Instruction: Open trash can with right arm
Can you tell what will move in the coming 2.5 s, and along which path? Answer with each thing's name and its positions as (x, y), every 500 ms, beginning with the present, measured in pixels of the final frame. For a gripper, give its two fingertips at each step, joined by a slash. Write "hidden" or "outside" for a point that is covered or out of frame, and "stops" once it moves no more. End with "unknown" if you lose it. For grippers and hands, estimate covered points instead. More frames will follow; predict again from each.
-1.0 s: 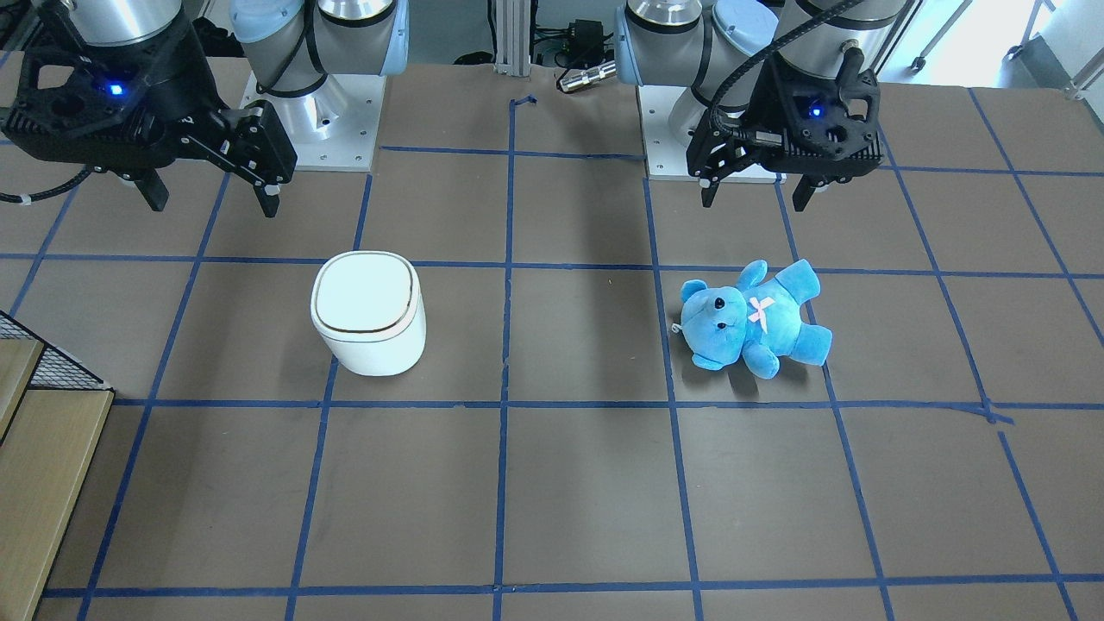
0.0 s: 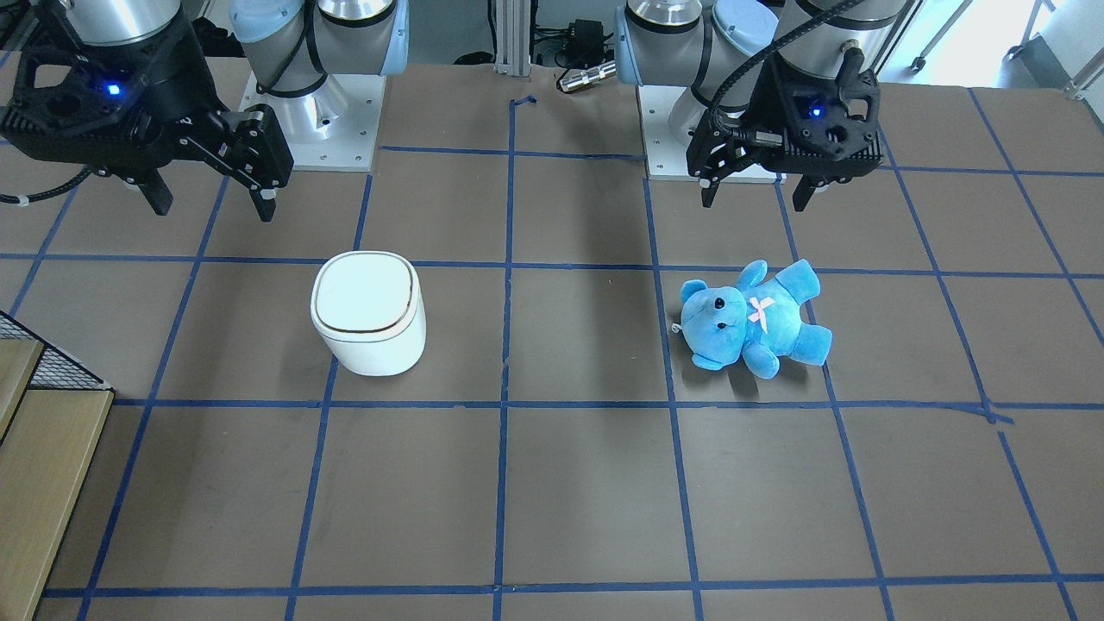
white trash can lid: (364, 290) (364, 290) (364, 290) (366, 287) (373, 279) (380, 271)
left gripper: (164, 214)/(266, 219) (218, 244)/(287, 247) (271, 275)/(309, 275) (304, 293)/(323, 292) (282, 278)/(319, 279) (262, 264)/(316, 267)

